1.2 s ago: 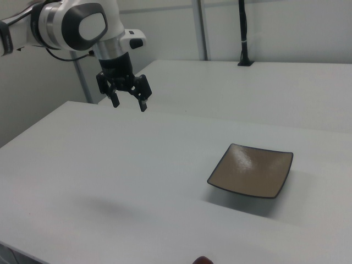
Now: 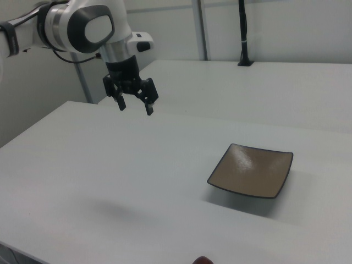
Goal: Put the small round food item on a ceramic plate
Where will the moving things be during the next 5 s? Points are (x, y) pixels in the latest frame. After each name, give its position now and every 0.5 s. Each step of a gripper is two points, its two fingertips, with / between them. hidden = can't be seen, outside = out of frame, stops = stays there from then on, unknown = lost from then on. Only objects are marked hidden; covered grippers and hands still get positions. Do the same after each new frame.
small dark red food item: (203, 263) (203, 263) (203, 263) (203, 263) (203, 263) (203, 263) (203, 263) (203, 263) (203, 252) (202, 228) (201, 204)
gripper: (150, 114)/(125, 109) (168, 126)/(142, 121) (187, 150)/(156, 148) (204, 193)/(170, 186) (215, 222)/(182, 215) (222, 251)/(189, 244) outside/(189, 257) outside outside outside (209, 212)/(201, 211)

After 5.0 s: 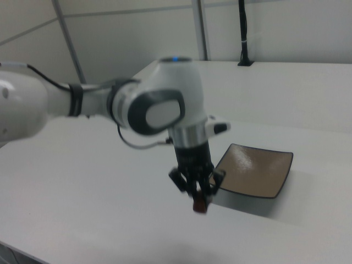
small dark red food item: (201, 202) (199, 162) (221, 158) (249, 165) (250, 168) (251, 171) (252, 172) stops
gripper: (208, 209)/(200, 208) (198, 158)/(190, 158) (229, 158)/(221, 158) (256, 169)/(249, 169) (257, 172)/(250, 171) (258, 175)/(248, 174) (265, 174)/(239, 172) (257, 149)/(229, 145) (196, 112)/(171, 102) (149, 102)/(124, 94) (130, 111)/(106, 107)

